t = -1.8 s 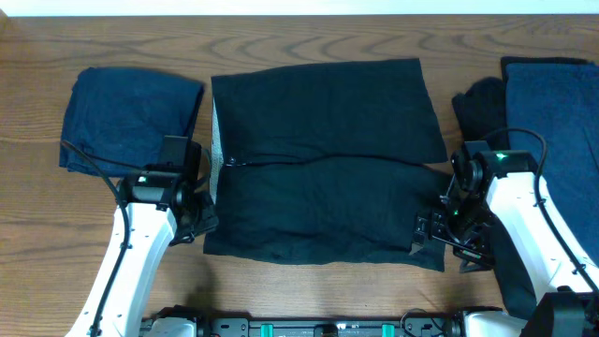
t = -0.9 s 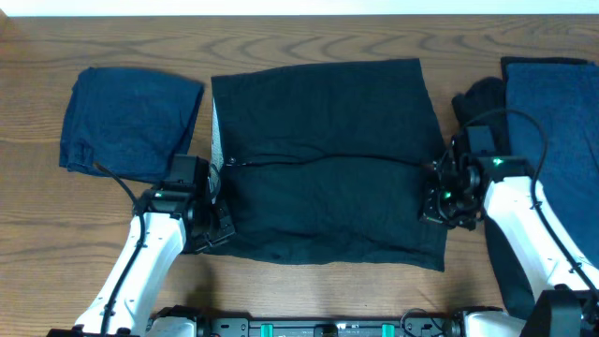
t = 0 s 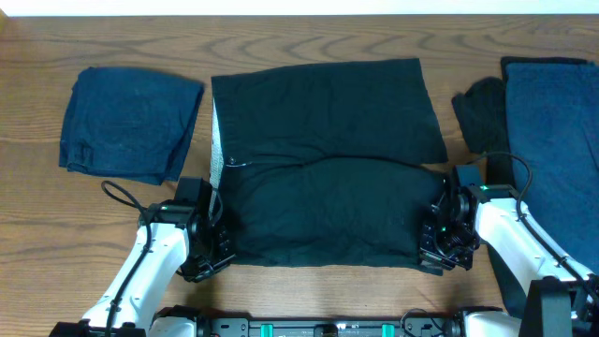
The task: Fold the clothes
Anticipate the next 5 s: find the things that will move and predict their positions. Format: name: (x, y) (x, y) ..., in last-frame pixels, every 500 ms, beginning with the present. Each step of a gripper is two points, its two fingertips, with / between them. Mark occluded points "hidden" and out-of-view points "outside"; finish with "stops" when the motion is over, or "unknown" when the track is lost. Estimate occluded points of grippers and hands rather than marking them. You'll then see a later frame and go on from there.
dark shorts: (327, 165) (327, 165) (327, 165) (327, 165) (331, 166) (339, 168) stops
robot's left gripper: (224, 267)/(226, 266) (222, 269)/(223, 269) (226, 216)/(227, 215) (229, 230)/(230, 229) (221, 242)/(222, 242) (219, 221)/(220, 221) (215, 229)/(224, 225) stops
robot's right gripper: (422, 263)/(426, 265) (425, 251)/(425, 251) (421, 179)/(421, 179) (413, 185)/(413, 185) (424, 190)/(427, 192) (430, 178)/(446, 184) (430, 234)/(455, 247) (429, 264)/(453, 282) (427, 263)/(449, 283) (428, 257)/(448, 276) (436, 253)/(461, 277)

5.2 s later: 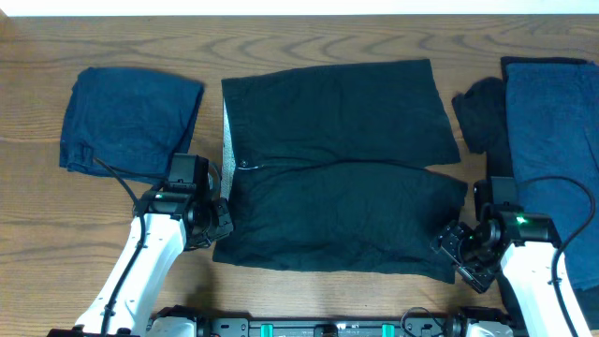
dark shorts: (339, 168) (339, 168) (339, 168) (339, 168) (339, 168) (339, 168) (339, 168) (339, 168) (335, 175) (332, 168) (333, 154)
robot's left gripper: (217, 230)/(227, 226) (216, 230)/(227, 226) (216, 230)/(227, 226) (216, 230)/(227, 226) (216, 230)/(227, 226) (219, 243)/(238, 234) (214, 266)/(233, 251) (218, 269)/(234, 253) (227, 265)/(228, 264) (221, 256)/(222, 255) (212, 194)/(213, 194)
robot's right gripper: (436, 249)/(464, 276) (434, 258)/(458, 283) (433, 258)/(455, 282) (441, 258)/(453, 274) (444, 262)/(444, 262) (442, 263)/(442, 263) (441, 263)/(441, 263) (438, 258)/(438, 258) (434, 263)/(434, 263) (451, 232)/(451, 232) (461, 172)/(461, 172)

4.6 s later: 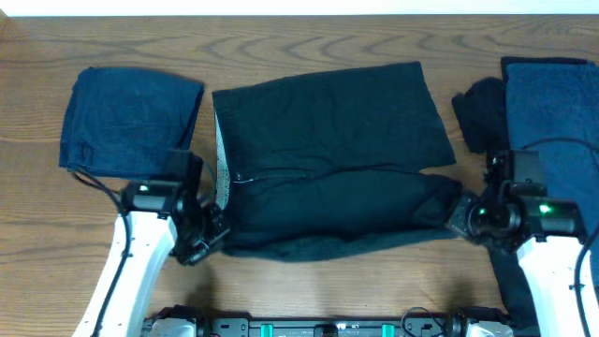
dark shorts: (331, 166) (333, 151) (334, 136) (335, 128) (335, 126) (335, 126) (335, 126) (336, 134) (338, 152) (338, 161) (338, 161)
robot's left gripper: (220, 246)/(221, 245) (211, 182)/(211, 181) (215, 124)/(216, 124) (224, 105)/(225, 104) (218, 99)/(238, 88) (223, 113)/(223, 113) (262, 131)/(263, 130) (264, 144)/(265, 144) (260, 168)/(261, 168) (261, 145)/(262, 145) (272, 131)/(273, 131)
robot's right gripper: (454, 221)/(454, 221) (461, 154)/(461, 154) (456, 102)/(456, 102) (429, 89)/(429, 89) (414, 70)/(436, 73) (417, 57)/(427, 58) (414, 106)/(414, 106) (412, 135)/(412, 135) (418, 178)/(418, 178) (422, 157)/(422, 157) (379, 134)/(379, 134)

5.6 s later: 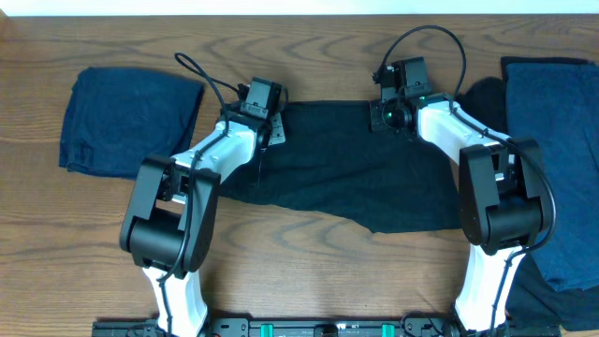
robot's left gripper: (262, 129)/(263, 129) (260, 111)/(260, 111) (256, 97)/(257, 97) (237, 108)/(238, 108) (207, 147)/(217, 146) (219, 171)/(227, 170) (228, 185)/(231, 184) (231, 168)/(234, 168) (212, 158)/(227, 155) (203, 154)/(229, 150) (211, 158)/(237, 154)
robot's right gripper: (375, 114)/(375, 114) (388, 110)/(389, 109) (424, 106)/(425, 106) (422, 120)/(424, 120) (428, 146)/(428, 146) (416, 211)/(416, 211) (432, 212)/(432, 212) (444, 203)/(444, 203) (385, 168)/(385, 168) (370, 170)/(371, 170) (371, 168)/(372, 168)

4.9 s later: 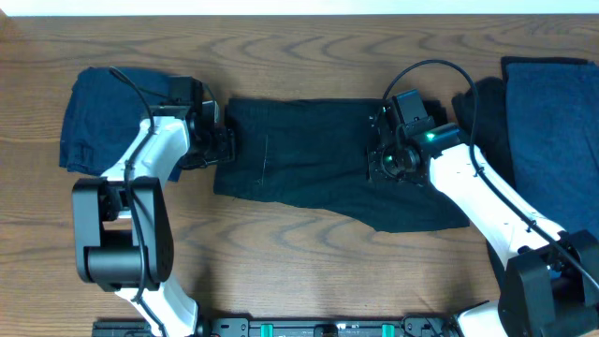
dark shorts: (342, 160) (342, 160) (342, 160) (342, 160) (342, 161) (343, 162) (336, 160) (329, 157) (324, 156) stops
robot's left gripper: (209, 158)/(235, 154) (217, 157)/(245, 154) (217, 156)/(247, 152) (228, 156)/(237, 155) (227, 159)/(239, 158) (236, 160)/(237, 159) (231, 147)/(232, 147) (226, 137)/(227, 137) (229, 142)/(230, 142) (232, 129)/(233, 129) (233, 130)/(234, 130)
robot's right gripper: (371, 168)/(372, 168) (370, 169)/(372, 169) (369, 172)/(373, 172) (370, 172)/(373, 172) (369, 172)/(373, 172) (367, 166)/(371, 166) (364, 163)/(366, 163) (342, 177)/(342, 177) (316, 199)/(316, 199) (303, 208)/(303, 208) (317, 163)/(317, 163)

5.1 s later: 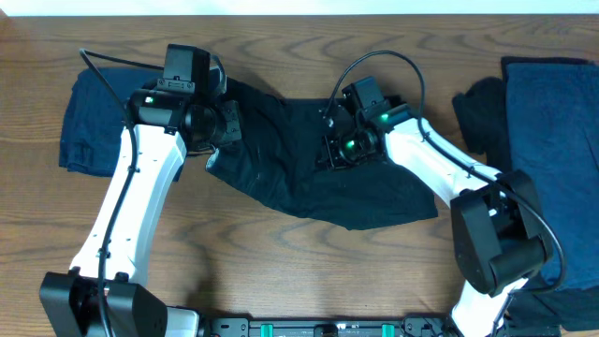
dark shorts: (323, 155) (325, 154) (327, 152) (327, 152) (327, 152) (328, 152) (333, 153) (342, 155) (349, 158) (354, 159) (356, 159)
robot's left gripper: (233, 130)/(235, 130) (244, 131)/(245, 131) (253, 115)/(254, 115) (253, 116)/(254, 115) (253, 115)/(254, 115) (254, 114)/(255, 114) (282, 115)/(283, 114) (317, 116)/(318, 116) (343, 128)/(344, 128) (361, 132)/(363, 132) (373, 134)/(375, 134)
robot's right gripper: (317, 164)/(317, 164) (307, 184)/(307, 184) (317, 155)/(317, 155) (315, 129)/(315, 129) (303, 126)/(304, 126) (318, 123)/(320, 123) (408, 129)/(408, 129) (410, 178)/(410, 178) (408, 186)/(408, 186) stops

